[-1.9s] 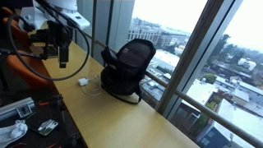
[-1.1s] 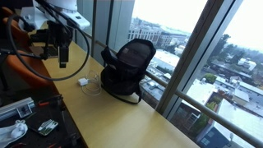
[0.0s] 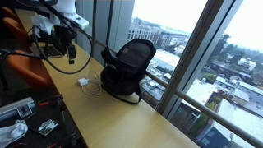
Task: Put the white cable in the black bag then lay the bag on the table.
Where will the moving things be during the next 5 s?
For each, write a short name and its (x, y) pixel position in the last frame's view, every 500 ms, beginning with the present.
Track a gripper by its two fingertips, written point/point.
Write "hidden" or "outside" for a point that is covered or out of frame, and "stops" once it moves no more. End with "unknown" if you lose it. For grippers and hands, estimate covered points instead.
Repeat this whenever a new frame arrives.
gripper: (72, 64)/(66, 54) (80, 64)/(76, 56) (84, 71)/(80, 64) (85, 79)/(81, 73) (85, 73)/(81, 69) (87, 76)/(82, 72) (90, 84)/(85, 80) (89, 85)/(86, 83) (90, 86)/(89, 86) (89, 86)/(89, 86) (88, 73)/(87, 73)

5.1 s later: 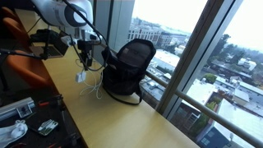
white cable with charger: (88, 79) (84, 61) (93, 33) (103, 13) (114, 9) (120, 15) (126, 24) (132, 34) (132, 42) (130, 50) (129, 57)
gripper: (87, 71)/(87, 70) (84, 49)/(83, 49) (92, 8)/(91, 8) outside outside outside (132, 6)/(131, 6) (134, 22)/(133, 22) (131, 26)/(130, 26) (134, 27)/(126, 27) (138, 26)/(125, 26)

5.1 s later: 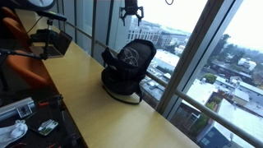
gripper: (139, 26)/(126, 26) (134, 31)/(120, 29) (127, 40)/(113, 36) (121, 51)/(108, 46) (116, 55)/(103, 50) (114, 58)/(105, 55) (112, 57)/(110, 57) (116, 50)/(114, 49) (117, 51)/(115, 50) (122, 50)/(121, 50) (134, 42)/(133, 42)

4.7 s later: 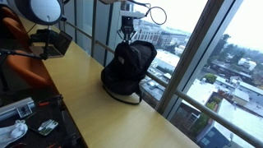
white cable with charger: (132, 58) hidden hidden hidden hidden hidden hidden hidden hidden (111, 72) (113, 81)
black backpack: (129, 68) (133, 67) (137, 66) (141, 65) (140, 64) (123, 59) (105, 54) (102, 55) (105, 56) (114, 65) (120, 80)
gripper: (128, 47)/(126, 47) (140, 38)/(138, 38) (147, 28)/(146, 29) (149, 23)/(148, 24) (145, 21)/(143, 21) (126, 11)/(125, 11) (106, 7)/(105, 7) (98, 12)/(96, 12) (103, 14)/(102, 14) (115, 22)/(114, 22) (126, 37)/(125, 37)

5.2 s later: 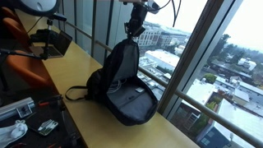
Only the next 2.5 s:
white cable with charger: (114, 86) (113, 89) (113, 92) hidden hidden hidden
black backpack: (122, 86) (123, 91) (123, 96) (123, 100) (122, 102) (122, 102)
gripper: (129, 44)/(128, 43) (133, 56)/(131, 56) (134, 60)/(132, 59) (138, 60)/(130, 56) (142, 57)/(131, 52) (140, 53)/(129, 49)

